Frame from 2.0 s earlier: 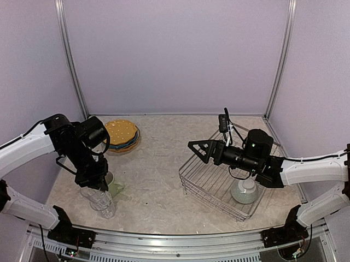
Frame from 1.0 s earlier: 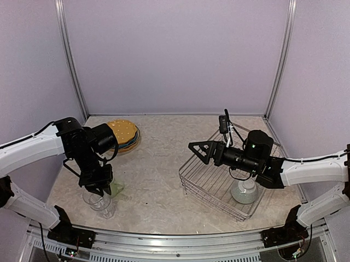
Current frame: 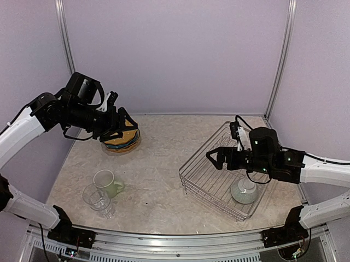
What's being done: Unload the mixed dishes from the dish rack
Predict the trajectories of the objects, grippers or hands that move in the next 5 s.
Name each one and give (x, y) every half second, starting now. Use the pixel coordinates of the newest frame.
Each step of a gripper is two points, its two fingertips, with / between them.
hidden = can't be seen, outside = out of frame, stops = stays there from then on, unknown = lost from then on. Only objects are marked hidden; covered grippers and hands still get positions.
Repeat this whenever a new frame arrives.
pale green bowl: (244, 191) (244, 191) (244, 191) (243, 191) (243, 187) (237, 181) (228, 173) (224, 166) (222, 155) (220, 156) (219, 158)
robot's left gripper: (123, 134)/(137, 127) (142, 116)/(155, 110) (140, 121)/(153, 115) (140, 120)/(152, 114) (140, 121)/(151, 115) (142, 125)/(154, 118) (150, 127)/(162, 119) (183, 143)/(192, 130) (207, 154)/(214, 139) (220, 154)/(224, 143) (225, 149)/(226, 145)
robot's right gripper: (207, 154)/(225, 154) (229, 173)/(251, 171) (240, 183)/(257, 181) (240, 186)/(254, 184) (241, 184)/(252, 183) (238, 175)/(248, 175) (228, 167)/(238, 168) (227, 162)/(234, 165) (229, 153)/(234, 156) stops

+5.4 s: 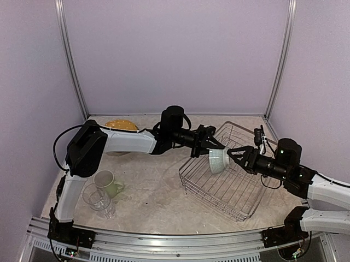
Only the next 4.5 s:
pale green bowl: (219, 160) (192, 144) (162, 127) (130, 143) (111, 156) (112, 163) (113, 166) stops
robot's left gripper: (223, 150)/(223, 148) (204, 138)/(204, 136) (168, 122)/(169, 121) (128, 148)/(129, 148) (122, 160)/(124, 160) (122, 170)/(123, 171) (118, 171)/(125, 174) (118, 140)/(134, 143) (101, 95)/(126, 94) (59, 66)/(75, 58)
robot's right gripper: (228, 152)/(233, 157) (230, 148)/(237, 154) (229, 149)/(236, 156) (227, 151)/(235, 158) (227, 151)/(235, 157) (227, 151)/(235, 157) (228, 150)/(236, 157) (228, 131)/(241, 136) (233, 92)/(251, 94) (270, 61)/(286, 63)

